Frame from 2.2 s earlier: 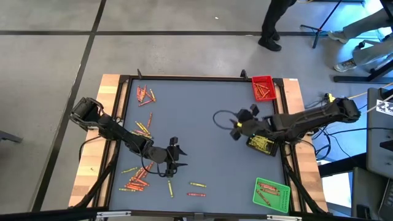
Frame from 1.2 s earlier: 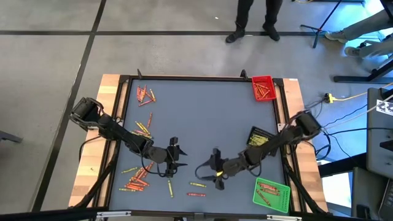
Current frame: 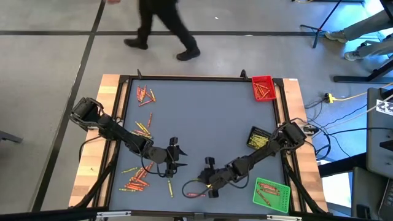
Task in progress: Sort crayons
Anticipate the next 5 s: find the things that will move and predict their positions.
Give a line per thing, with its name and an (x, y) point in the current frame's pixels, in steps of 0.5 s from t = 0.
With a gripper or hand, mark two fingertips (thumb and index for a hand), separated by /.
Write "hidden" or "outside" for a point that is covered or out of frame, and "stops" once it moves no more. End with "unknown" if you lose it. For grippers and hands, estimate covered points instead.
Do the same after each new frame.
yellow crayon: (199, 181) (201, 175) (216, 169) (239, 153) (257, 145) (259, 144) hidden (259, 144) stops
robot's right gripper: (200, 179)/(200, 176) (202, 175)/(202, 174) (216, 168)/(217, 167) (240, 154)/(241, 153) (260, 147)/(261, 147) (261, 153)/(266, 147) (242, 164)/(244, 154) (218, 182)/(218, 171) (204, 198)/(202, 186) (198, 196)/(197, 188) (199, 191)/(199, 190)

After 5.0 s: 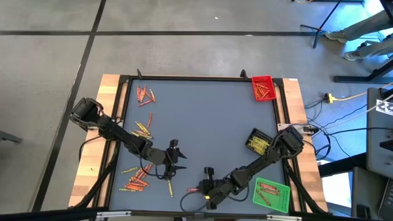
red crayon: (196, 189) (214, 191) (235, 192) (269, 192) (266, 194) hidden hidden (265, 197) stops
yellow crayon: (171, 188) (171, 188) (171, 188) (171, 188) (171, 188) (171, 188) (171, 188) (172, 188) (175, 187) (180, 181) (187, 175)
robot's left gripper: (188, 159)/(187, 168) (187, 161)/(186, 170) (187, 161)/(186, 170) (187, 161)/(186, 170) (188, 161)/(186, 170) (182, 174)/(178, 182) (170, 180)/(165, 187) (174, 180)/(169, 188) (173, 183)/(171, 185) (178, 176)/(178, 177) (185, 174)/(185, 174)
robot's right gripper: (199, 191)/(199, 190) (207, 195)/(207, 194) (237, 194)/(237, 193) (271, 196)/(271, 195) (273, 195)/(276, 191) (240, 190)/(242, 181) (208, 193)/(208, 184) (203, 189)/(203, 181) (202, 189)/(202, 180) (199, 188)/(199, 179) (190, 182)/(192, 169)

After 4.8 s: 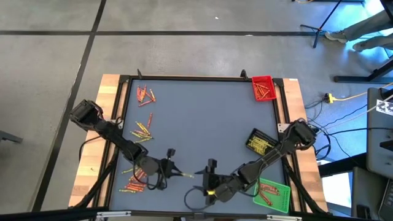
yellow crayon: (186, 175) (188, 175) (187, 175) (200, 172) (233, 161) (257, 150) (258, 149) (259, 148) (259, 148) hidden hidden
robot's left gripper: (183, 174)/(183, 175) (185, 174)/(185, 174) (185, 174)/(185, 175) (186, 174)/(184, 179) (185, 174)/(183, 179) (185, 174)/(183, 179) (185, 173)/(183, 179) (185, 174)/(183, 179) (175, 156)/(175, 162) (164, 119)/(165, 124) (152, 100)/(153, 104)
robot's right gripper: (193, 185)/(195, 173) (186, 182)/(187, 172) (186, 175)/(186, 174) (193, 171)/(194, 171) (233, 159)/(234, 158) (260, 152)/(260, 152) (261, 150)/(263, 148) (256, 156)/(262, 149) (231, 153)/(236, 144) (212, 140)/(218, 132) (209, 143)/(214, 134)

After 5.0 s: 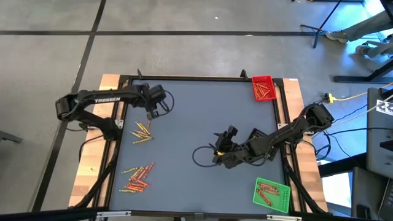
yellow crayon: hidden hidden hidden (155, 95) (157, 94) (159, 92) (169, 84) stops
robot's left gripper: (152, 100)/(153, 104) (147, 95)/(147, 100) (150, 94)/(150, 98) (153, 93)/(152, 97) (155, 94)/(155, 98) (155, 95)/(155, 99) (155, 98)/(155, 98) (165, 91)/(165, 91) (184, 100)/(184, 100) (193, 119)/(193, 119) (199, 124)/(199, 124)
robot's right gripper: (209, 143)/(214, 134) (210, 144)/(214, 135) (210, 139)/(213, 129) (210, 134)/(212, 125) (210, 135)/(212, 125) (210, 135)/(212, 125) (210, 136)/(212, 126) (213, 133)/(215, 124) (216, 126)/(219, 117) (209, 125)/(212, 116) (200, 130)/(201, 120)

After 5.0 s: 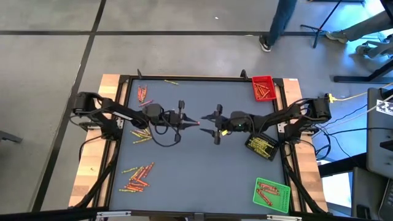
orange crayon: (193, 123) (198, 125) (203, 126) hidden hidden hidden hidden hidden (259, 90) stops
human hand: outside outside outside outside outside outside outside outside outside (143, 213)/(139, 207) (144, 201)/(138, 194)
robot's left gripper: (199, 124)/(199, 124) (201, 129)/(201, 129) (201, 129)/(201, 131) (194, 118)/(195, 124) (194, 117)/(194, 123) (194, 118)/(194, 124) (194, 118)/(194, 124) (191, 113)/(192, 118) (177, 94)/(179, 99) (174, 82)/(175, 86) (175, 81)/(175, 85)
robot's right gripper: (200, 130)/(201, 120) (197, 132)/(197, 125) (197, 130)/(198, 128) (217, 110)/(217, 108) (248, 86)/(249, 85) (257, 85)/(258, 85) (258, 88)/(263, 86) (232, 94)/(238, 89) (217, 116)/(221, 108) (217, 117)/(220, 109) (218, 119)/(222, 111)

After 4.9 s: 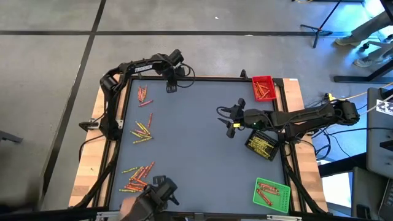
yellow crayon: hidden hidden hidden hidden hidden hidden hidden (198, 101) (200, 122) (202, 133) (204, 131)
human hand: (144, 202)/(138, 196) (142, 195)/(136, 188) (141, 194)/(134, 188) (141, 194)/(134, 188) (141, 195)/(134, 188) outside outside outside outside outside outside
robot's left gripper: (175, 81)/(175, 85) (175, 81)/(175, 85) (176, 82)/(175, 86) (175, 82)/(175, 87) (173, 85)/(173, 89) (175, 88)/(175, 88) (185, 86)/(185, 86) (201, 103)/(201, 103) (205, 127)/(205, 127) (206, 134)/(206, 134) (206, 133)/(206, 135)
robot's right gripper: (218, 118)/(221, 110) (219, 120)/(222, 111) (219, 119)/(223, 111) (219, 119)/(222, 111) (219, 119)/(222, 111) (219, 119)/(222, 111) (220, 123)/(224, 113) (216, 121)/(220, 109) (208, 131)/(209, 120) (198, 137)/(198, 128) (198, 134)/(198, 132)

